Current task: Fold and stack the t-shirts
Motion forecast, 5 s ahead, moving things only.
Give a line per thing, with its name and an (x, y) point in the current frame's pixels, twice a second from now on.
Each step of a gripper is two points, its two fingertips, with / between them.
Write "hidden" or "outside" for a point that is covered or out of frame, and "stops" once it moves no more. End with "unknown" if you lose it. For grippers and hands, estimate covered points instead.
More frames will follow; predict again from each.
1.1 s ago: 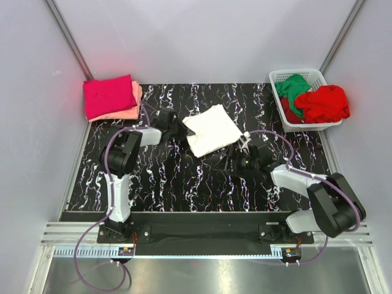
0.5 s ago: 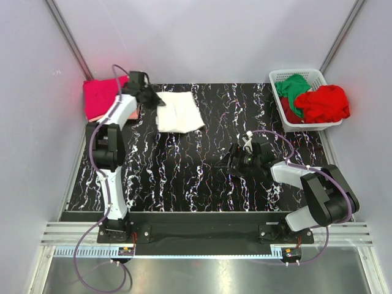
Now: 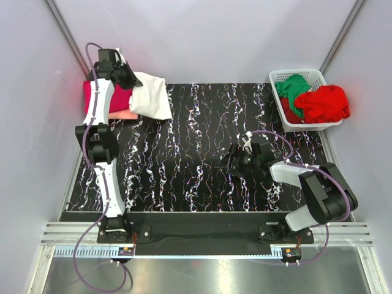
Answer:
folded white t-shirt: (150, 96) (132, 89) (122, 79) (120, 77) (120, 85) (120, 90) (117, 94) (114, 97) stops
robot's left gripper: (140, 85)/(140, 84) (124, 77)/(125, 77) (115, 69)/(115, 69) (108, 66)/(108, 66) (107, 76)/(107, 76) (106, 79)/(111, 77) (99, 72)/(104, 71) (90, 63)/(97, 62) (99, 73)/(112, 66) (109, 83)/(125, 75) (88, 110)/(103, 100)

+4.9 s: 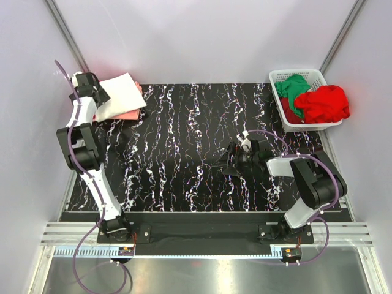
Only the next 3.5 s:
robot's left gripper: (88, 110)/(102, 100) (87, 110)/(99, 101) (94, 96)/(95, 95) (87, 92)/(100, 85) (87, 107)/(102, 96) (90, 134)/(104, 119) (114, 130)/(133, 119) (133, 130)/(152, 129)

